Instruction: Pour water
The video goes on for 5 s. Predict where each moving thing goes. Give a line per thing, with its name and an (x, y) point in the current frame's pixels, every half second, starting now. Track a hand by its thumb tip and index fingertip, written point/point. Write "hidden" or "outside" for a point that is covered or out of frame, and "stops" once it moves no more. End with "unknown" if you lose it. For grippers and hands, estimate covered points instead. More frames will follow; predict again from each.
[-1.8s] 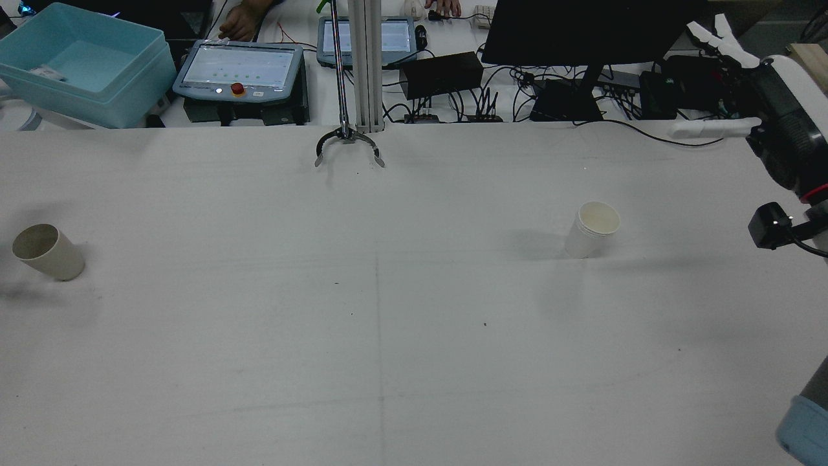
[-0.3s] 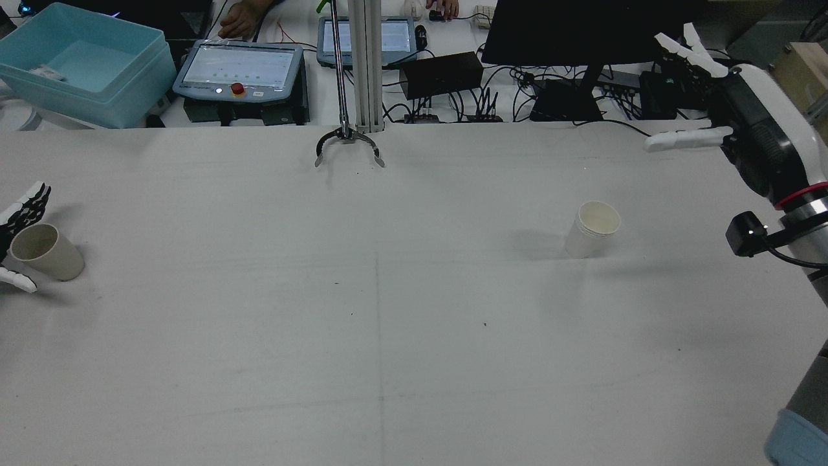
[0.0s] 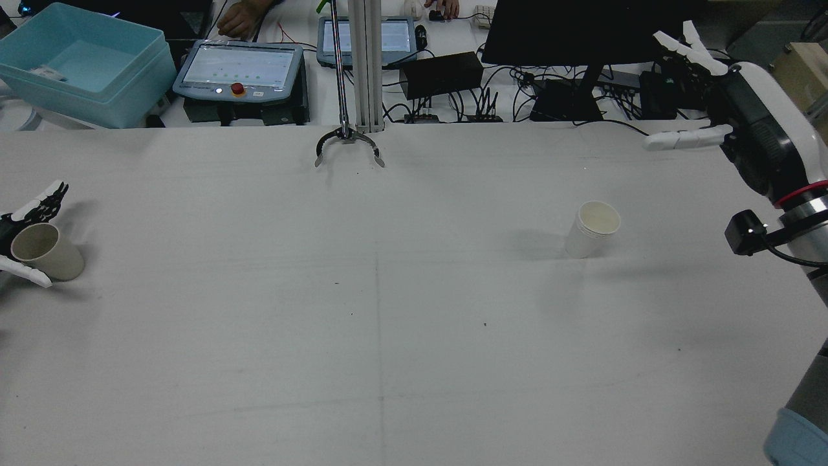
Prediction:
grey paper cup: (49, 252) (49, 252) (48, 250) (43, 249) (39, 240) (41, 232) (37, 232) (31, 234) (28, 236) (25, 238) (22, 239)
left robot hand: (49, 285)/(62, 181) (51, 284)/(68, 185) (59, 273)/(69, 209) (64, 264)/(65, 226) (64, 256)/(63, 217) (67, 247)/(65, 208) (63, 246)/(62, 208) (57, 249)/(56, 211) (53, 251)/(52, 213) (50, 252)/(49, 215) (46, 253)/(46, 216)
right robot hand: (644, 142)/(655, 34) (641, 142)/(653, 35) (640, 142)/(651, 36) (638, 141)/(649, 37) (626, 156)/(635, 55) (602, 188)/(614, 100) (586, 224)/(602, 150) (583, 234)/(600, 166) (588, 234)/(606, 170) (586, 239)/(605, 178) (573, 239)/(591, 180)

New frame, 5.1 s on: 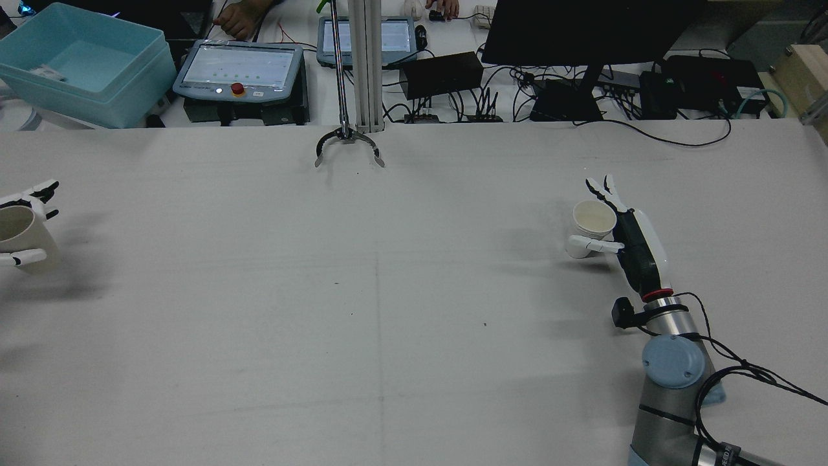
grey paper cup: (21, 239) (21, 241) (23, 238) (54, 226) (226, 217) (355, 250) (375, 268) (389, 279) (388, 273) (328, 223) (182, 175)
white paper cup: (590, 228) (587, 229) (582, 229) (579, 215) (584, 183) (574, 130) (532, 131) (479, 171) (461, 196) (518, 127) (603, 73)
left robot hand: (45, 254)/(45, 216) (46, 255)/(44, 217) (48, 253)/(48, 216) (81, 242)/(81, 203) (249, 237)/(252, 196) (374, 281)/(379, 226) (392, 300)/(400, 245) (405, 311)/(414, 255) (406, 305)/(414, 248) (348, 247)/(353, 195) (206, 190)/(206, 148)
right robot hand: (569, 239)/(587, 180) (562, 236)/(568, 203) (557, 230)/(566, 204) (554, 215)/(560, 193) (558, 185)/(564, 162) (540, 143)/(555, 103) (494, 159)/(505, 93) (442, 206)/(448, 126) (427, 230)/(430, 151) (473, 159)/(489, 82) (552, 93)/(575, 28)

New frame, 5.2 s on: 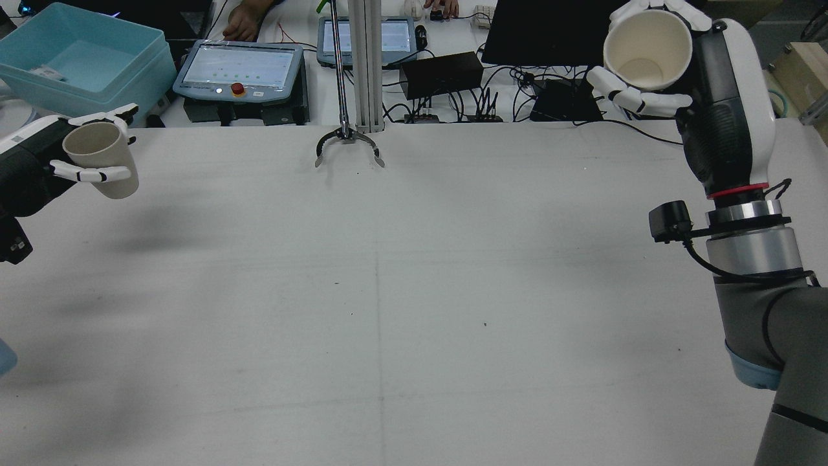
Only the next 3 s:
grey paper cup: (102, 159) (19, 183) (11, 207) (3, 230) (0, 242) stops
white paper cup: (640, 62) (637, 96) (627, 121) (616, 147) (611, 161) (613, 179) (624, 246)
left robot hand: (129, 172)/(127, 135) (44, 193)/(39, 155) outside outside outside outside outside
right robot hand: (590, 74)/(612, 18) (592, 96)/(605, 71) (589, 121)/(602, 93) (585, 147)/(598, 116) (583, 160)/(595, 128) (582, 164)/(594, 134) (582, 168)/(593, 141)

